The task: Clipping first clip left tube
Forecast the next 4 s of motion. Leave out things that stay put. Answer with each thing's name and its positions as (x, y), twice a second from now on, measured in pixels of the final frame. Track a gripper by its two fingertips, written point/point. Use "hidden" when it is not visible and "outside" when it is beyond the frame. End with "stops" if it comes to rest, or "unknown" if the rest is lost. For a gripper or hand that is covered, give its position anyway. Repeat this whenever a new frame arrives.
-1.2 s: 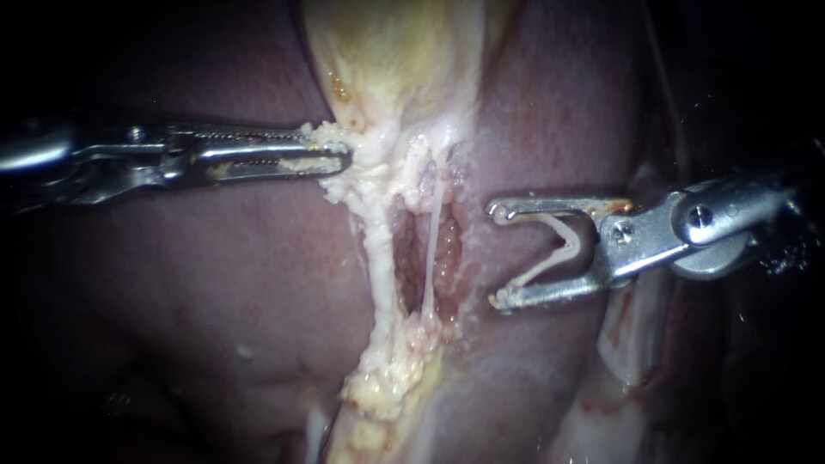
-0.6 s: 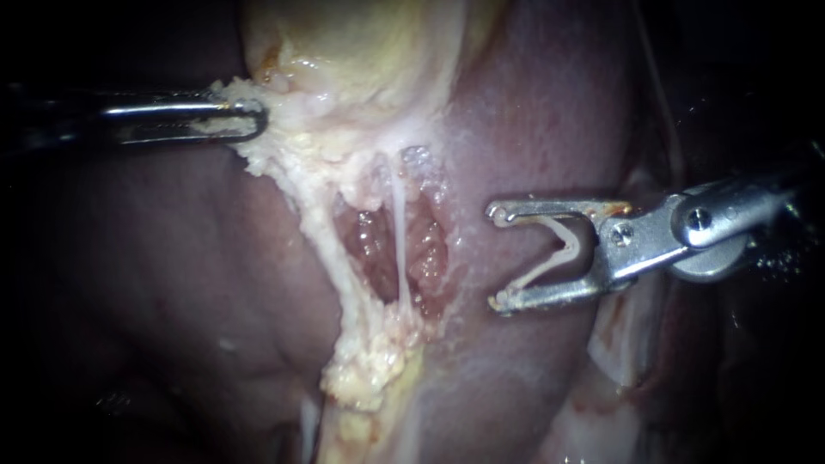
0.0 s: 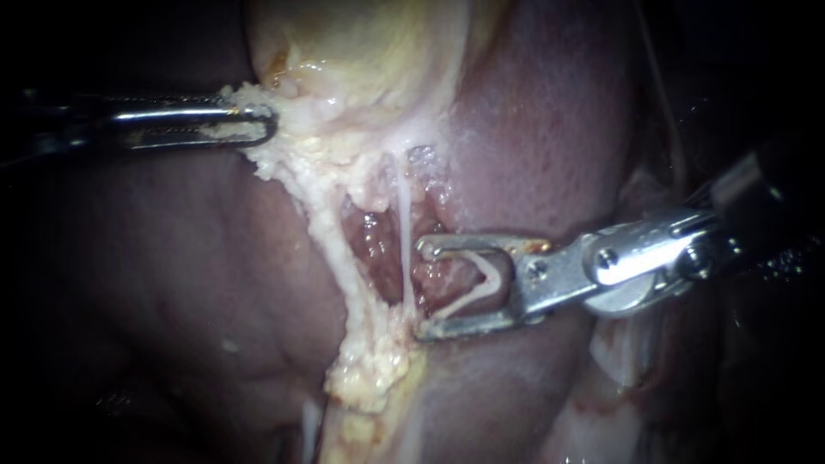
white surgical clip: (464, 281) (406, 291) (385, 313) (365, 335) (347, 354) (340, 359) (333, 369) (323, 369) (318, 359)
left gripper: (275, 119)/(273, 130) (280, 120)/(278, 131) (281, 120)/(280, 131) (283, 120)/(281, 131) (284, 120)/(283, 131) (287, 120)/(285, 131) stops
right gripper: (420, 246)/(419, 331) (370, 258)/(361, 335) (346, 280)/(343, 358) (321, 302)/(325, 380) (300, 321)/(308, 399) (290, 329)/(297, 404) (281, 340)/(286, 414) (272, 356)/(277, 397) (268, 355)/(270, 379)

